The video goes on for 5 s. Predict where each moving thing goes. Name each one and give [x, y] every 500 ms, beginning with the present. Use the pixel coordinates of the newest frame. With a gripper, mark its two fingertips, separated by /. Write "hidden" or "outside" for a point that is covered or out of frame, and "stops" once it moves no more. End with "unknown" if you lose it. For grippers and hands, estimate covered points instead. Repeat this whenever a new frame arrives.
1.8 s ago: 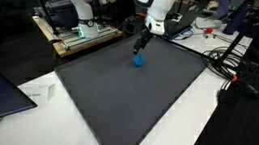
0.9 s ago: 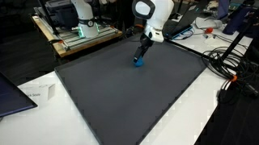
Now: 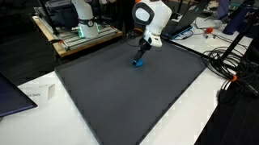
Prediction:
blue lumpy toy: [138, 62] [138, 63] [140, 62] [145, 57] [151, 40] [153, 19] [154, 4] hidden hidden [132, 57] [130, 56]
gripper: [134, 64]/[139, 59] [135, 65]/[138, 62] [135, 65]/[136, 64] [141, 60]/[141, 60] [147, 44]/[147, 44] [146, 25]/[146, 25] [149, 5]/[149, 5] outside outside outside outside

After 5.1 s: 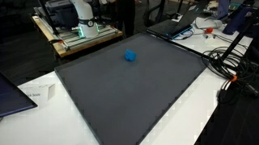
gripper: outside [137, 12]/[150, 12] [137, 22]/[147, 23] [141, 30]/[150, 33] [141, 35]/[150, 39] [144, 39]/[152, 42] [143, 38]/[152, 42] [141, 38]/[150, 43] [140, 41]/[149, 45] [136, 43]/[145, 47] [131, 44]/[140, 48]

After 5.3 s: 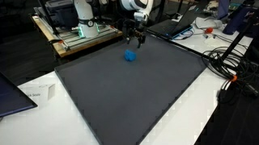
gripper: [129, 44]/[139, 48] [126, 45]/[136, 48] [124, 45]/[134, 47] [122, 44]/[133, 46] [122, 44]/[133, 45] [123, 45]/[133, 45] [121, 45]/[131, 45] [121, 47]/[129, 45] [121, 47]/[128, 43] [121, 48]/[127, 43] [122, 50]/[128, 44]

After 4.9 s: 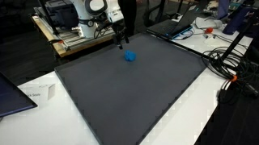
gripper: [122, 49]/[128, 43] [123, 52]/[129, 46] [122, 54]/[129, 48] [123, 54]/[130, 47] [122, 56]/[129, 49] [122, 55]/[130, 49] [120, 53]/[129, 47] [117, 53]/[126, 48] [118, 53]/[126, 47] [119, 52]/[128, 46] [116, 46]/[128, 39]

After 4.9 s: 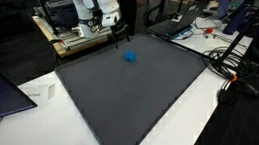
gripper: [118, 49]/[129, 42] [113, 39]/[126, 31] [111, 40]/[124, 33] [109, 46]/[122, 40] [109, 54]/[121, 49] [111, 57]/[123, 54] [114, 57]/[126, 56] [117, 56]/[130, 55] [116, 57]/[128, 57] [118, 57]/[130, 57] [126, 56]/[139, 56]

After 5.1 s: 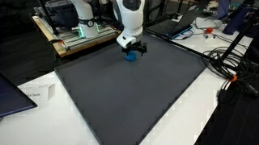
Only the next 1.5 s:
gripper: [128, 55]/[141, 56] [129, 49]/[142, 51] [127, 42]/[138, 45] [123, 34]/[133, 36]

